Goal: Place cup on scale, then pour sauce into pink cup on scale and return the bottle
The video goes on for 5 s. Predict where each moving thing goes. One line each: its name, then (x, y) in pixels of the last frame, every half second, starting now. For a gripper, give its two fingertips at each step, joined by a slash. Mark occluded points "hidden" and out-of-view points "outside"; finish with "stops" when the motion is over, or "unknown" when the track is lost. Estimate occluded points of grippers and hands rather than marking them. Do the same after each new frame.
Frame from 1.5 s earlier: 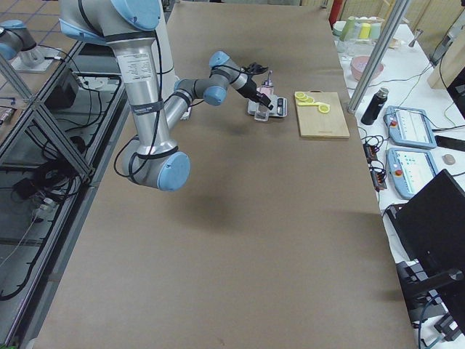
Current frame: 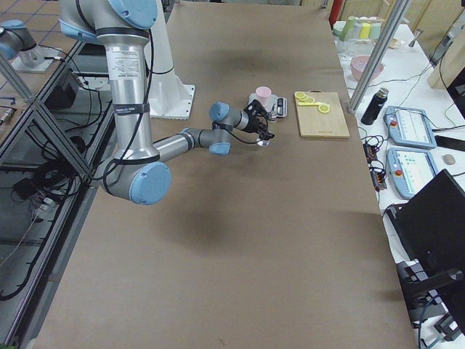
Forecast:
clear glass sauce bottle with metal spout: (267, 128) (267, 133) (267, 137) (266, 138) (265, 138) (264, 139) stops
robot's right gripper: (267, 128)/(273, 136) (268, 133)/(274, 141) (268, 137)/(274, 145) (268, 138)/(273, 146) (266, 137)/(272, 146) (265, 137)/(271, 146) (262, 137)/(271, 149) (260, 140)/(269, 153) (255, 140)/(263, 153) (250, 139)/(258, 152) (245, 142)/(253, 155)

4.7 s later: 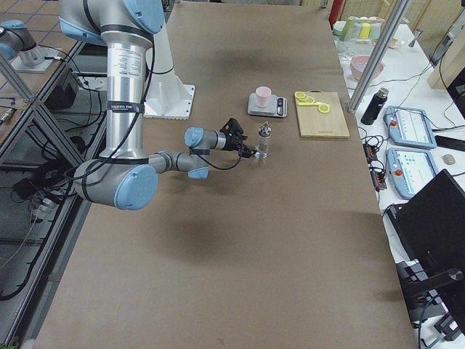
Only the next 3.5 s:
robot's right gripper: (248, 140)/(256, 152) (242, 146)/(250, 159) (240, 153)/(248, 166) (251, 165)/(258, 179) (272, 179)/(279, 197) (284, 187)/(290, 209) (290, 199)/(296, 223) (287, 212)/(292, 237)

